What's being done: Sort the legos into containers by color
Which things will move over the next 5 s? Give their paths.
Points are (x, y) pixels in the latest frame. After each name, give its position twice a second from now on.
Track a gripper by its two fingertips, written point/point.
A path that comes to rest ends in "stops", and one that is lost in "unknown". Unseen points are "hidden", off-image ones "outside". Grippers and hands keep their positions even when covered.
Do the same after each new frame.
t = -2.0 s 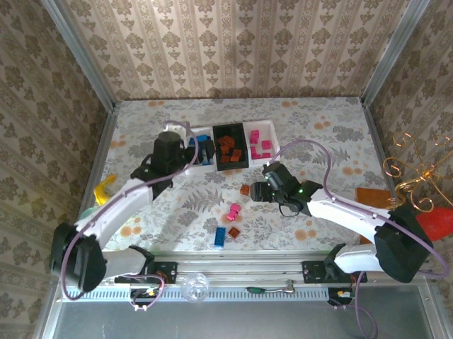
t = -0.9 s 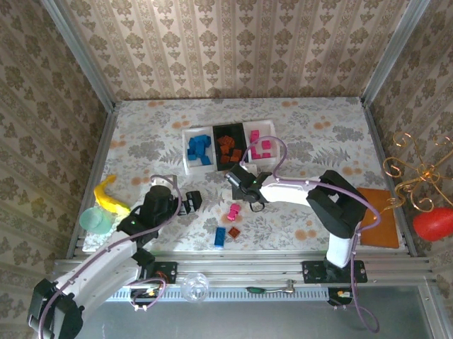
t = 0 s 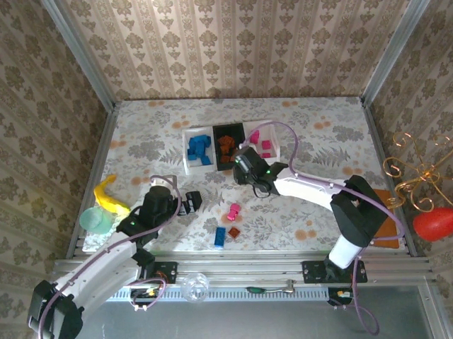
orange lego brick: (234, 232) (234, 232) (234, 232) (234, 232) hidden hidden hidden hidden (222, 148) stops
robot's left gripper: (175, 196)/(197, 194) (176, 200)/(198, 198) (176, 199)/(198, 197) (176, 200)/(198, 197) (175, 199)/(197, 196) (175, 199)/(197, 196) (175, 199)/(197, 196) (182, 201)/(204, 202) (201, 212)/(220, 220) (212, 226)/(225, 236) (213, 226)/(219, 230)
robot's right gripper: (239, 171)/(246, 170) (224, 145)/(237, 145) (224, 162)/(240, 159) (230, 224)/(244, 214) (229, 238)/(239, 226) (232, 229)/(237, 223) (229, 162)/(236, 159) (222, 143)/(232, 142) (224, 147)/(240, 145) (234, 149)/(251, 148) (239, 150)/(256, 149)

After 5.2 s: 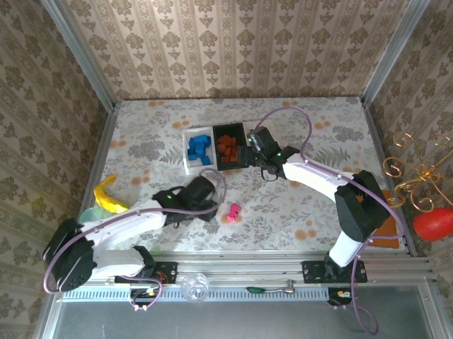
pink lego brick: (232, 215) (232, 215) (232, 215) (232, 215) hidden hidden hidden hidden hidden (260, 150) hidden
robot's left gripper: (207, 205)/(214, 208) (199, 153)/(206, 153) (196, 144)/(214, 143) (193, 152)/(216, 153) (183, 175)/(205, 176) (182, 180)/(205, 180) (182, 184)/(205, 184) (182, 186)/(204, 186) (182, 189)/(204, 188) (180, 191)/(203, 190) (179, 192)/(202, 192)
robot's right gripper: (242, 154)/(259, 154) (247, 170)/(264, 170) (244, 176)/(261, 175) (232, 193)/(248, 189) (228, 214)/(244, 207) (237, 218)/(249, 213) (240, 219)/(246, 217) (252, 199)/(257, 197) (264, 145)/(269, 145) (254, 135)/(268, 136) (242, 145)/(259, 144)

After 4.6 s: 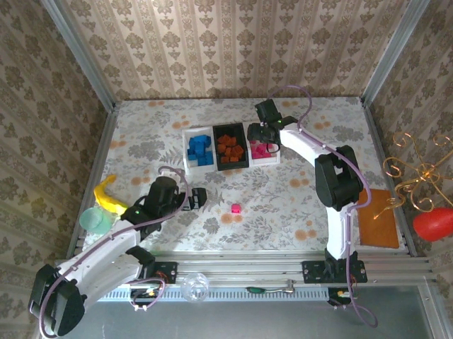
pink lego brick: (236, 208) (236, 208) (236, 208) hidden hidden hidden hidden hidden hidden hidden (260, 140)
robot's right gripper: (253, 135)/(268, 136) (237, 150)/(255, 148) (229, 189)/(247, 182) (225, 206)/(242, 198) (227, 209)/(241, 203) (233, 210)/(241, 206) (243, 182)/(251, 180) (246, 138)/(254, 138) (254, 135)/(266, 136) (258, 139)/(276, 141) (269, 159)/(293, 161)

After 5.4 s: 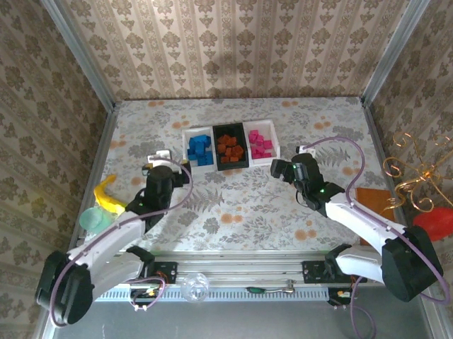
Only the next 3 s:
robot's left gripper: (156, 163)/(183, 161) (128, 153)/(154, 151) (132, 163)/(157, 162) (131, 160)/(156, 159) stops
robot's right gripper: (278, 162)/(302, 167) (283, 159)/(307, 166) (285, 161)/(309, 168) (285, 160)/(309, 167) (306, 138)/(333, 142) (306, 147)/(332, 148) (305, 159)/(330, 160)

